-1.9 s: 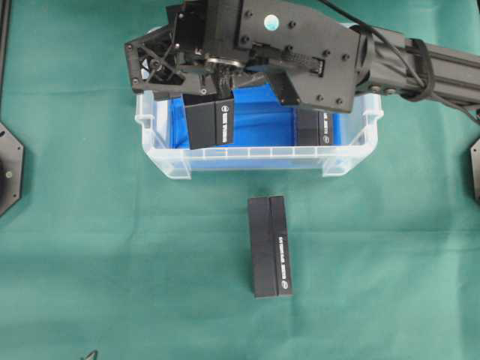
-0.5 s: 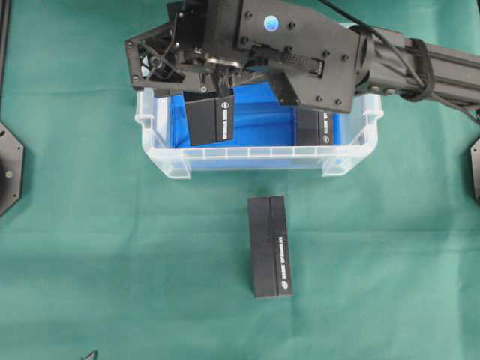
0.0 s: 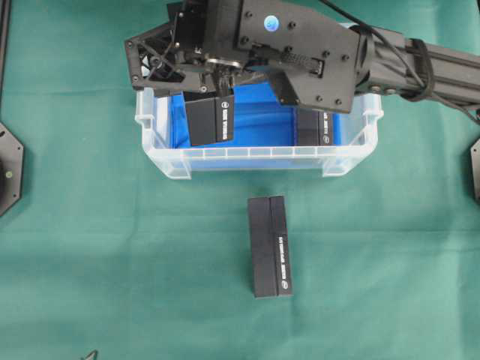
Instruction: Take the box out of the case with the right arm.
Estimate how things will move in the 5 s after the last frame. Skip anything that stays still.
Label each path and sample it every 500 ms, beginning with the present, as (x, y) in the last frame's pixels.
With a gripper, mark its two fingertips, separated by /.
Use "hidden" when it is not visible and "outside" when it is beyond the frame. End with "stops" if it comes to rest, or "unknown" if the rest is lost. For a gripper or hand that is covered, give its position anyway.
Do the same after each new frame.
black box with white lettering: (202, 74) (202, 74) (200, 80) (208, 150) (217, 220) (216, 219) (206, 250) (205, 259) stops
robot's right gripper: (176, 61)/(226, 61) (176, 62)/(226, 61) (174, 72)/(224, 72) (184, 154)/(237, 154) (190, 212)/(244, 211) (189, 214)/(243, 212) (183, 234)/(232, 233) (181, 251)/(224, 250) (188, 252)/(228, 253) (188, 257)/(228, 258) (176, 250)/(228, 252)

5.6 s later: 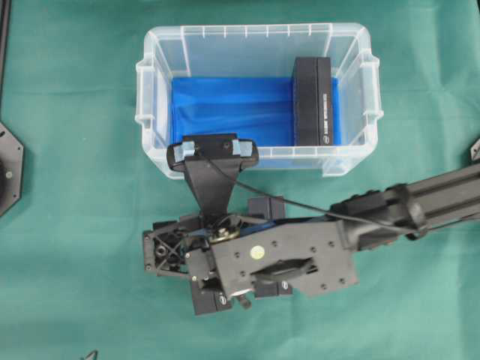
robot's right gripper: (176, 233)/(233, 234) (178, 226)/(237, 226) (246, 220)/(307, 219) (364, 213)/(425, 216) (416, 216)/(476, 220) (418, 148)/(478, 149) (431, 82)/outside (427, 83)/outside (427, 83)/outside (388, 78)/(447, 79) (296, 74)/(355, 71)

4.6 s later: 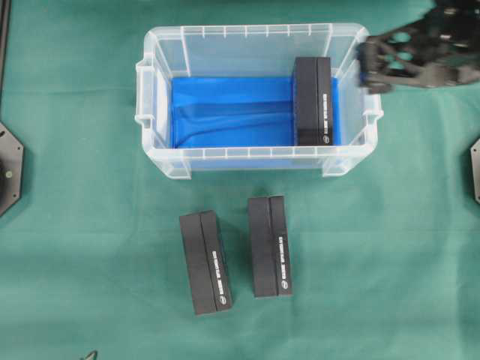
robot's right gripper: (367, 76)/(425, 77) (297, 76)/(355, 73) (297, 83)/(355, 80) (297, 84)/(355, 80) (296, 84)/(355, 80) (296, 86)/(353, 82) (298, 95)/(353, 92) (291, 103)/(343, 101) (284, 117)/(333, 116) (292, 111)/(328, 113) (291, 109)/(327, 110)

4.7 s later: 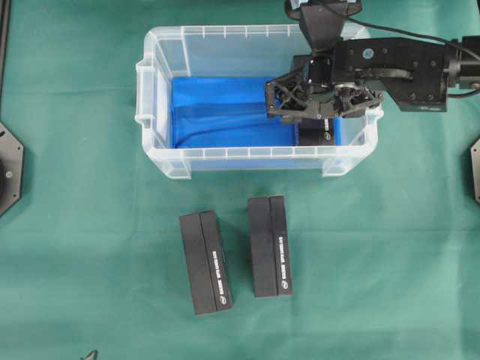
black box with white lettering: (313, 101) (308, 101) (328, 85) (337, 74) (341, 71) (342, 70) (342, 70) (342, 70) (347, 86) (353, 133) (361, 190)
robot's right gripper: (293, 110)/(328, 111) (293, 107)/(329, 108) (310, 79)/(353, 80) (318, 60)/(365, 61) (322, 58)/(371, 59) (322, 57)/(371, 58) (322, 56)/(371, 57) (322, 56)/(371, 57) (327, 66)/(376, 66) (333, 119)/(383, 119) (350, 203)/(401, 203)

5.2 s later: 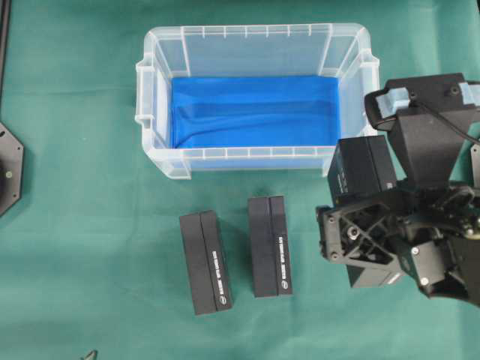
black box with white lettering: (366, 211) (356, 222) (345, 233) (337, 242) (335, 248) stops
robot's right gripper: (353, 204)/(404, 204) (337, 222)/(384, 224) (328, 234)/(367, 236) (328, 234)/(366, 237) (319, 235)/(372, 239) (319, 236)/(371, 240) (337, 224)/(397, 227) (344, 212)/(408, 216) (394, 199)/(456, 203) (461, 188)/outside (456, 154)/outside

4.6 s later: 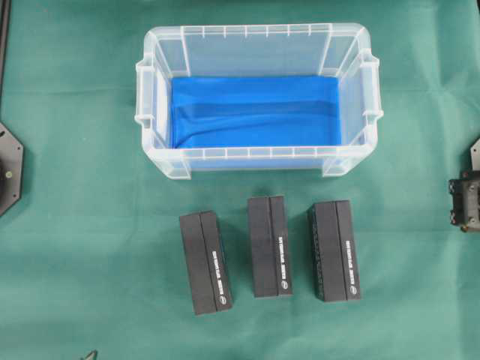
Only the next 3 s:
robot's right gripper: (461, 187)/outside (452, 130)/outside (445, 61)/outside (442, 62)/outside stops

